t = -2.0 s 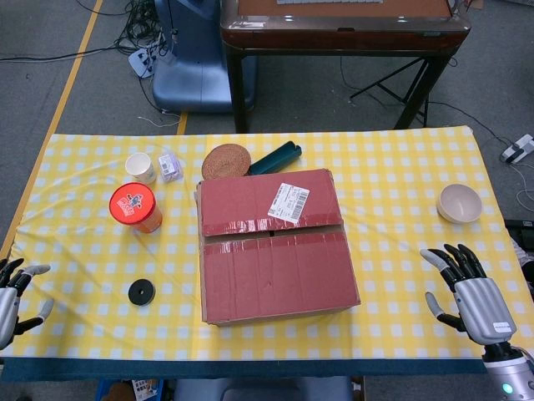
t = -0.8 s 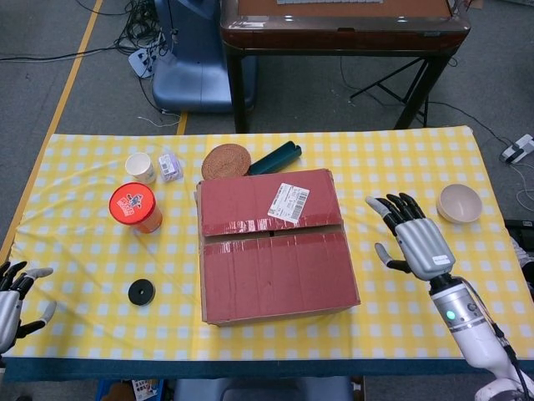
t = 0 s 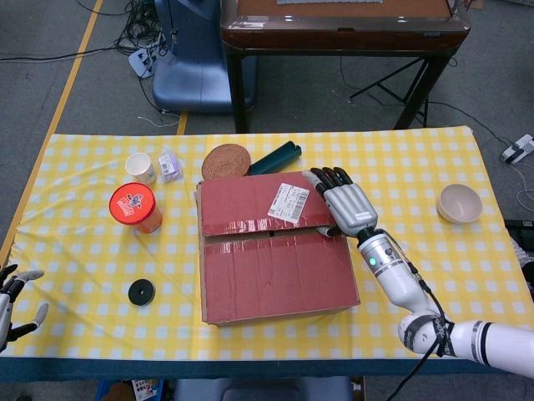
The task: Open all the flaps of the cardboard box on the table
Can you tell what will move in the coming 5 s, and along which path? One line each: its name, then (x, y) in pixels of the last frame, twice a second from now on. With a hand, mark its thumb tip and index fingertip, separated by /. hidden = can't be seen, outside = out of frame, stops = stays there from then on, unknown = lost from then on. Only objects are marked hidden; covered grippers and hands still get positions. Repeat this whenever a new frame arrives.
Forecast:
red cardboard box: (275, 247) (275, 246) (273, 232) (274, 227) (275, 242) stops
left robot hand: (46, 304)/(43, 272) (43, 305)/(40, 272) (38, 307)/(35, 276) (35, 308)/(32, 277) (46, 307)/(43, 276) (50, 309)/(48, 278) (46, 312)/(45, 280) (51, 308)/(50, 277) stops
right robot hand: (319, 229)/(304, 172) (318, 197)/(304, 130) (314, 142)/(318, 78) (330, 125)/(335, 72) (330, 174)/(311, 137) (337, 224)/(316, 216) (328, 234)/(310, 230) (338, 240)/(316, 235) (345, 251)/(317, 246) (346, 281)/(314, 274) (350, 312)/(311, 310)

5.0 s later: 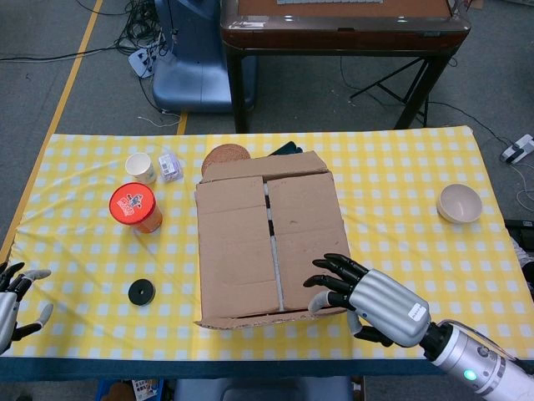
red cardboard box: (275, 244) (278, 272) (277, 268) stops
left robot hand: (51, 305)/(51, 272) (59, 305)/(58, 273) (62, 303)/(62, 271) (69, 295)/(71, 264) (126, 268)/(139, 239) (211, 275)/(234, 254) (262, 285)/(279, 264) (283, 279)/(294, 259) (282, 277)/(285, 257) (279, 274)/(279, 256) (273, 274)/(273, 256)
right robot hand: (350, 312)/(311, 310) (366, 317)/(326, 318) (356, 282)/(331, 277) (344, 265)/(327, 243) (363, 246)/(349, 219) (381, 237)/(369, 207) (391, 236)/(379, 206) (397, 237)/(385, 206) stops

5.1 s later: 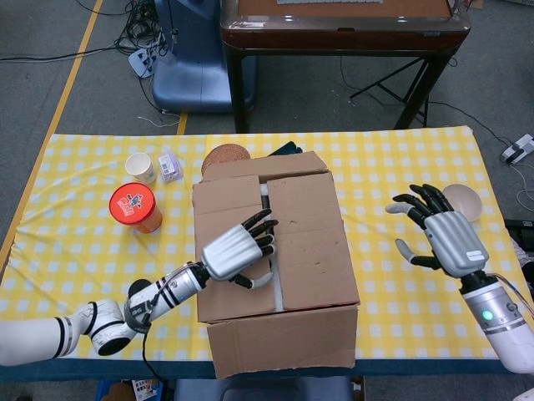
red cardboard box: (275, 266) (272, 265) (268, 264) (261, 263) (254, 263) (254, 263) (247, 265) stops
left robot hand: (272, 274)/(272, 256) (256, 260)/(256, 241) (224, 247)/(221, 228) (190, 242)/(187, 222) (170, 243)/(167, 224) (167, 244)/(163, 227) (152, 240)/(147, 223) (135, 238)/(130, 225) (126, 243)/(121, 233) (123, 247)/(118, 237) (127, 248)/(122, 237)
right robot hand: (397, 241)/(386, 209) (397, 237)/(385, 205) (391, 236)/(379, 202) (388, 236)/(376, 203) (387, 236)/(374, 203) (386, 236)/(374, 203) (376, 237)/(360, 207) (335, 241)/(305, 227) (283, 252)/(257, 243) (277, 258)/(255, 251) (283, 257)/(265, 252)

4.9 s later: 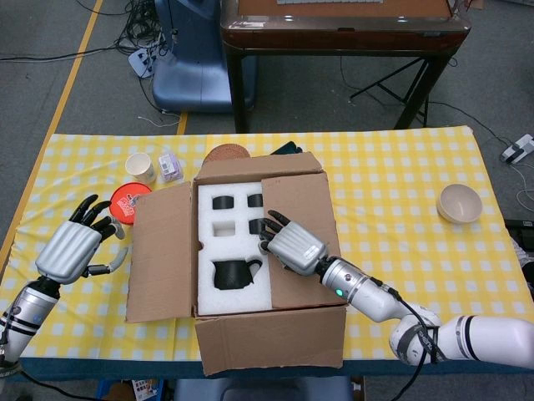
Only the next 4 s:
red cardboard box: (247, 265) (251, 264) (252, 264) (252, 263) (257, 261) (265, 259) stops
left robot hand: (127, 248)/(122, 238) (128, 245)/(123, 235) (130, 244)/(124, 233) (133, 243)/(128, 232) (138, 242)/(133, 231) (141, 244)/(137, 231) (139, 245)/(136, 230) (114, 247)/(114, 223) (77, 258)/(76, 224)
right robot hand: (281, 257)/(263, 252) (290, 255)/(272, 248) (306, 245)/(286, 237) (331, 235)/(311, 226) (364, 228)/(340, 218) (399, 228)/(375, 218) (430, 234)/(408, 219) (443, 248)/(432, 209) (458, 266)/(455, 221)

